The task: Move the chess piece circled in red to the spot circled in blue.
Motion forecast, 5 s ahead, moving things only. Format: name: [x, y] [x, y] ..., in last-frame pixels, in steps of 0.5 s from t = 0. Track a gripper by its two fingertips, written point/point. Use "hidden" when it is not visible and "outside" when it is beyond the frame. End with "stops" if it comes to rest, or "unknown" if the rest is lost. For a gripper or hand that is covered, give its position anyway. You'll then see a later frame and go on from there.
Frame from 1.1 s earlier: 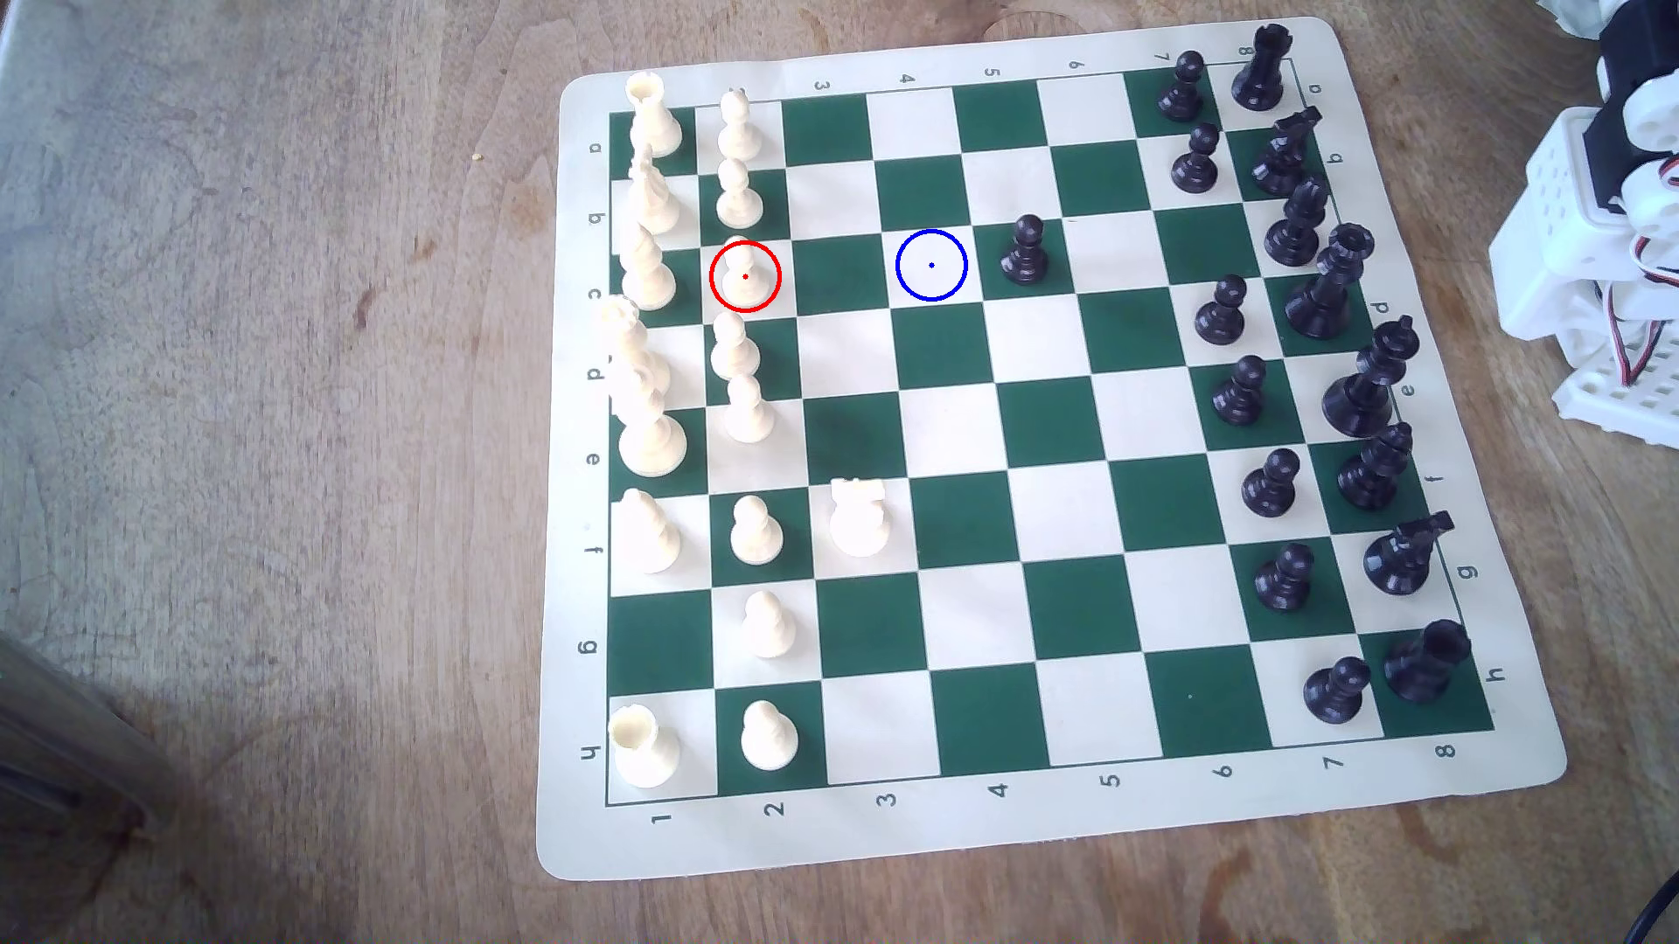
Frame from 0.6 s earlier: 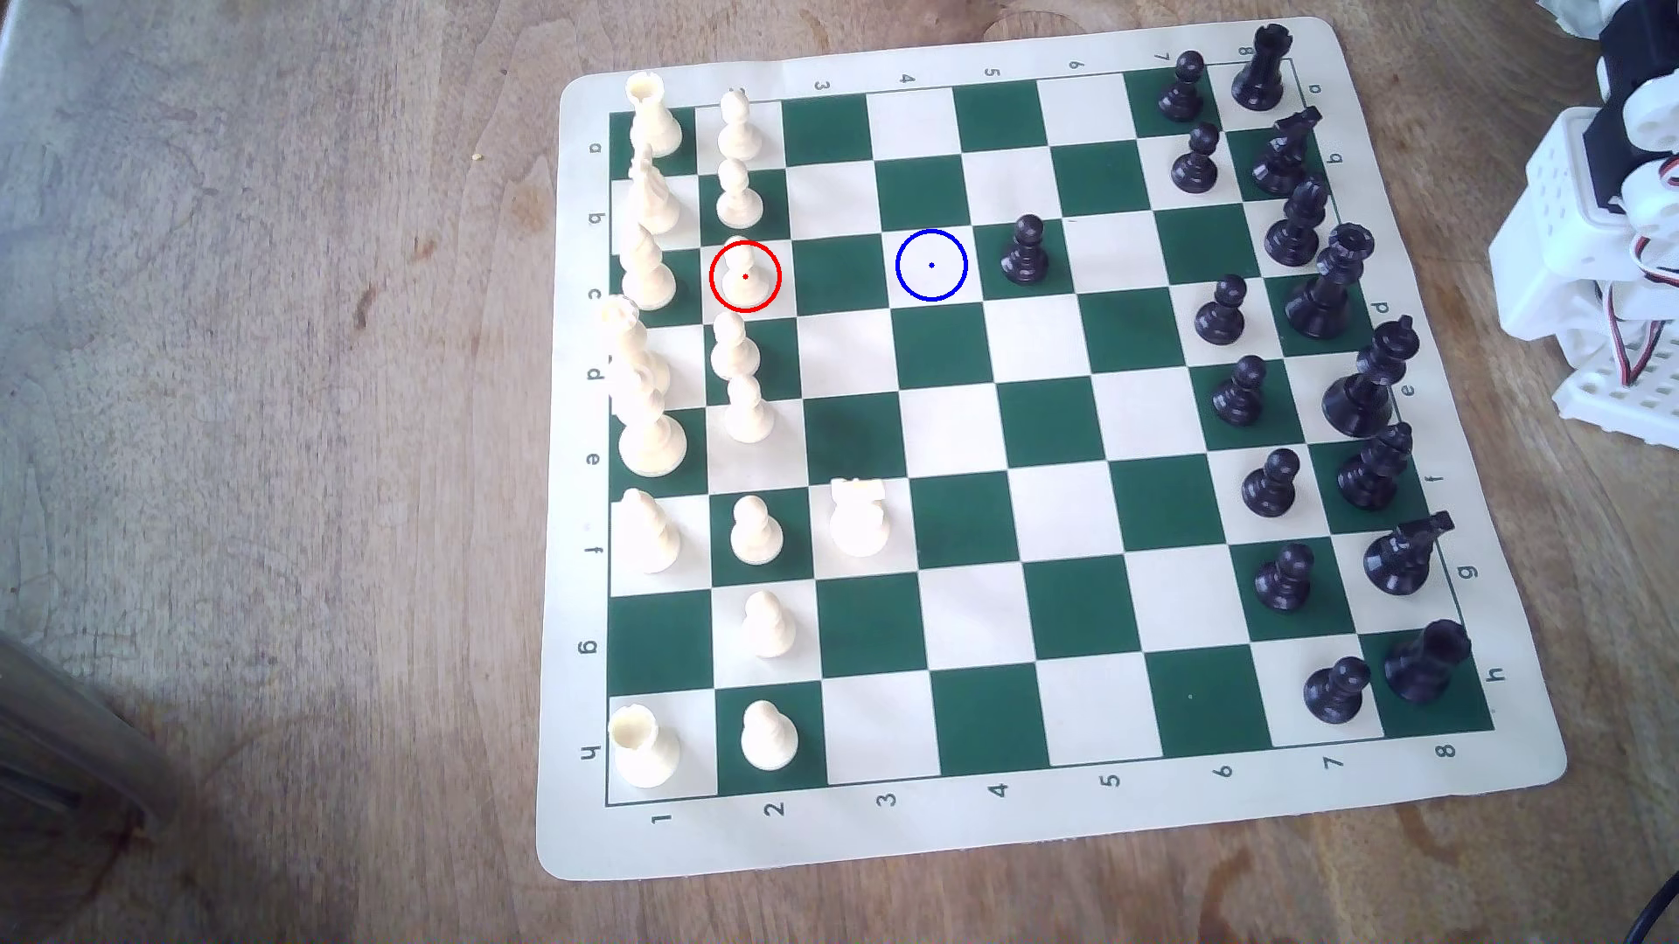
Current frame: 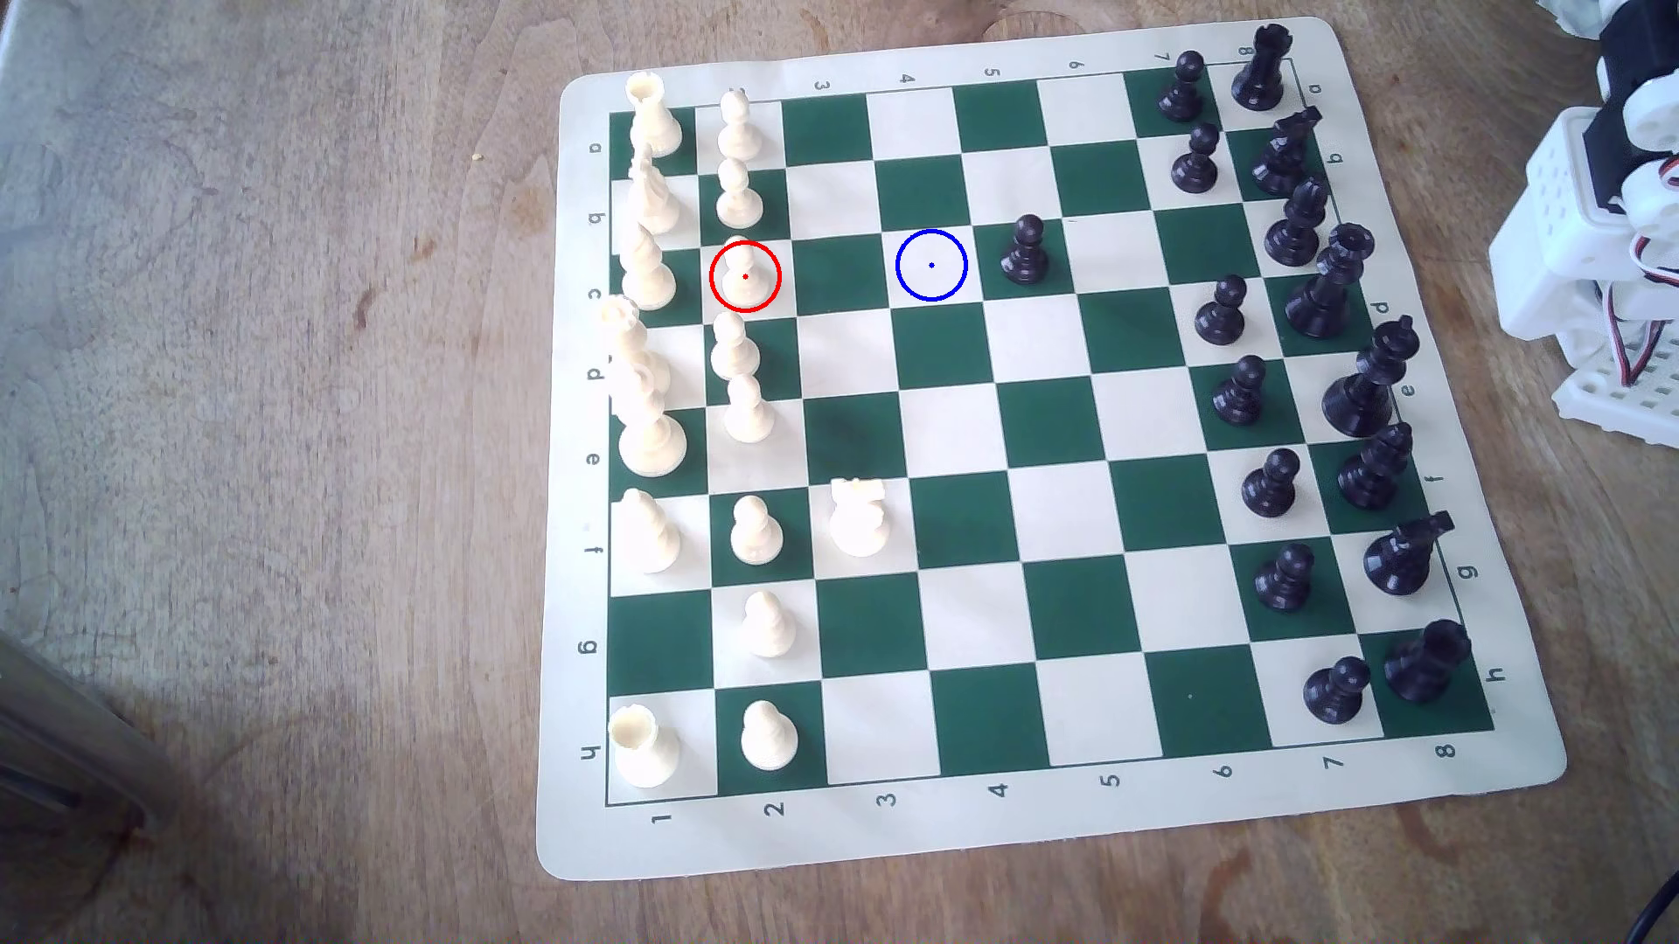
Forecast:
white pawn: [745, 270] [745, 270] [745, 270] [745, 270] [745, 270] [745, 270] [745, 270] [745, 270] [745, 270] [759, 258] [783, 238]
gripper: outside outside outside [853, 43]/[842, 96] [756, 135]/[748, 164] [753, 181]/[743, 213] [745, 201]/[735, 233] [743, 243]/[734, 275] [740, 249]/[731, 279] [728, 250]/[724, 266] [730, 244]/[726, 256]

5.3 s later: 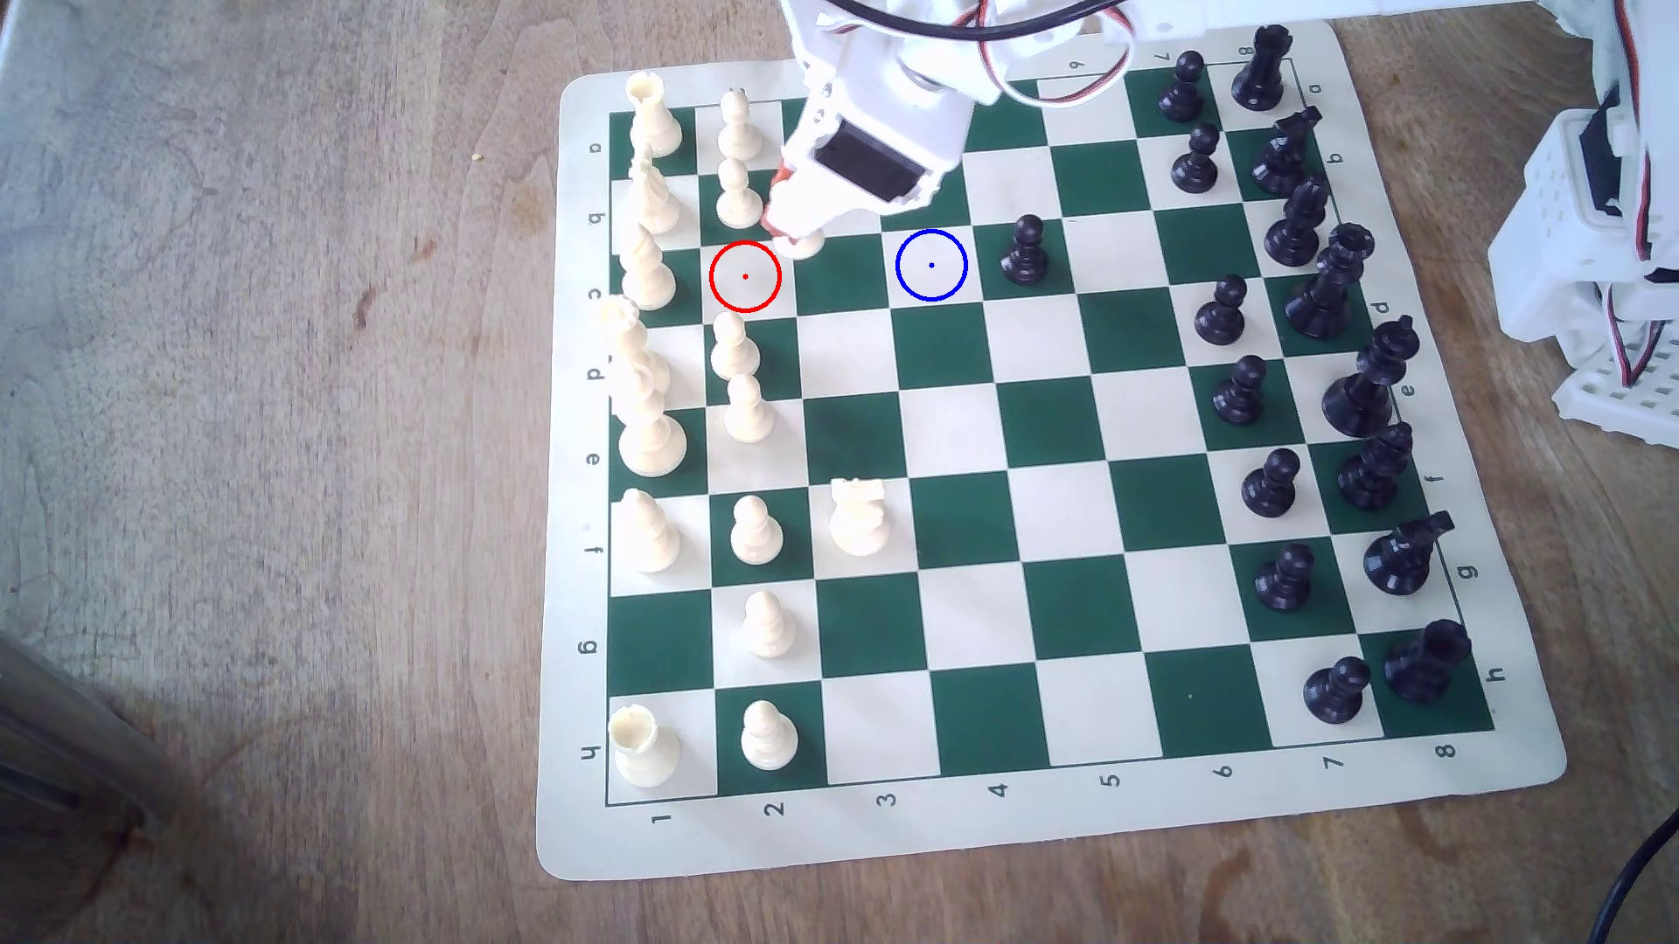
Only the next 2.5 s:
white pawn: [798, 226] [938, 197] [943, 223] [939, 247] stops
gripper: [770, 204]/[767, 218] [914, 171]/[911, 184] [914, 193]/[911, 206] [917, 224]/[915, 237] stops

